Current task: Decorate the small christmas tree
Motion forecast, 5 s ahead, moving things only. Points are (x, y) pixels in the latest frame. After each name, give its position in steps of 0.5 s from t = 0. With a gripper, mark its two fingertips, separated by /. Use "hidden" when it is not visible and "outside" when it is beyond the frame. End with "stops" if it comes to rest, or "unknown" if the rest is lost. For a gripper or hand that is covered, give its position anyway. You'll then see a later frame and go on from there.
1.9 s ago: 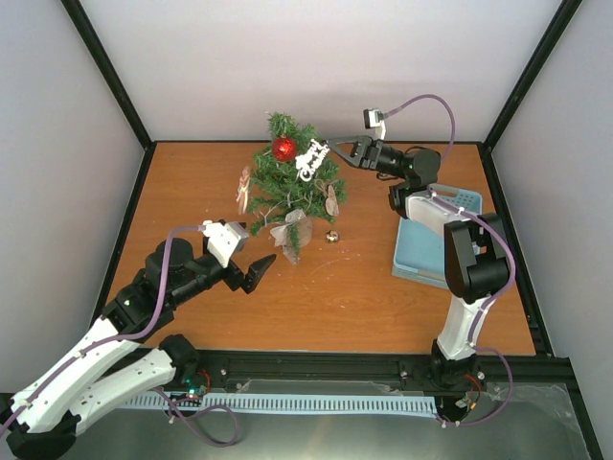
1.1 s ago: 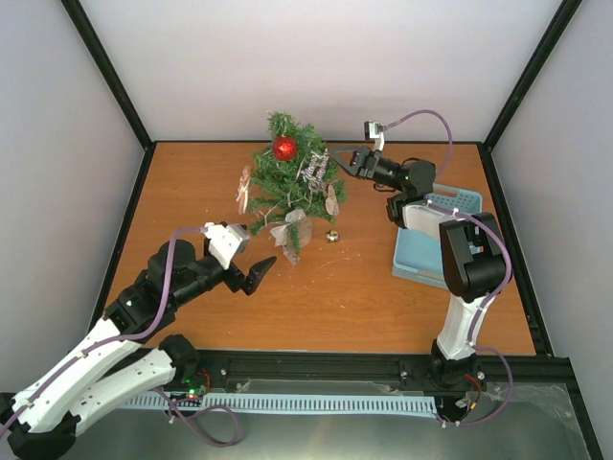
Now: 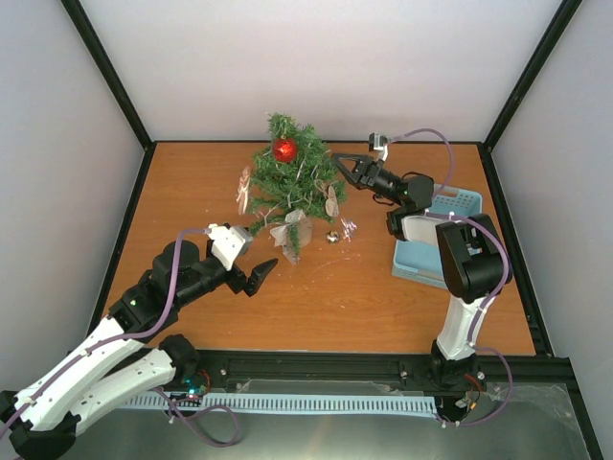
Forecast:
silver glitter word ornament: (348, 229) (398, 255) (398, 255) (398, 255) (398, 255) (398, 255) (399, 255) (399, 256) (399, 254) (399, 248) (390, 227)
robot's right gripper: (331, 158)/(331, 158) (333, 168)/(333, 169) (346, 172)/(353, 171) (378, 204)/(395, 203) (372, 252)/(394, 235) (375, 260)/(392, 239) (378, 261)/(393, 241) (380, 258)/(390, 244) (381, 256)/(390, 245) (382, 245)/(390, 236) (380, 207)/(390, 201)

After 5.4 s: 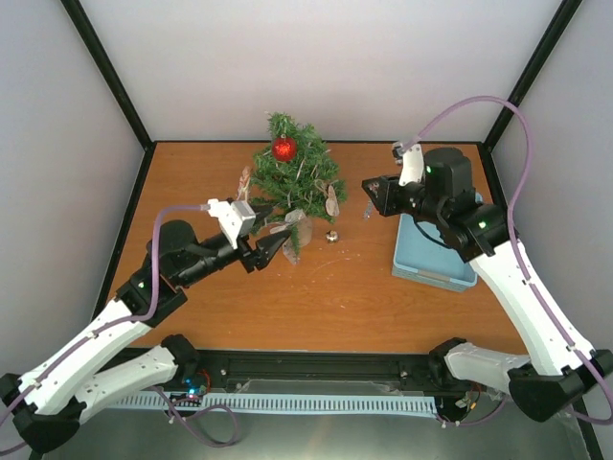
silver glitter word ornament: (371, 202) (363, 191) (362, 184) (362, 185) (363, 187) (355, 182) (323, 170) (312, 169) stops
robot's left gripper: (273, 208)/(290, 231) (317, 199)/(331, 231) (335, 194)/(344, 216) (343, 189)/(350, 203) (349, 198)/(349, 198) (339, 193)/(339, 193) (300, 179)/(300, 179) stops
robot's right gripper: (364, 184)/(372, 183) (364, 166)/(368, 169) (373, 161)/(375, 164) (374, 165)/(375, 168) (374, 164)/(375, 168) (395, 186)/(407, 193) (403, 200)/(427, 203) (405, 201)/(432, 201) stops

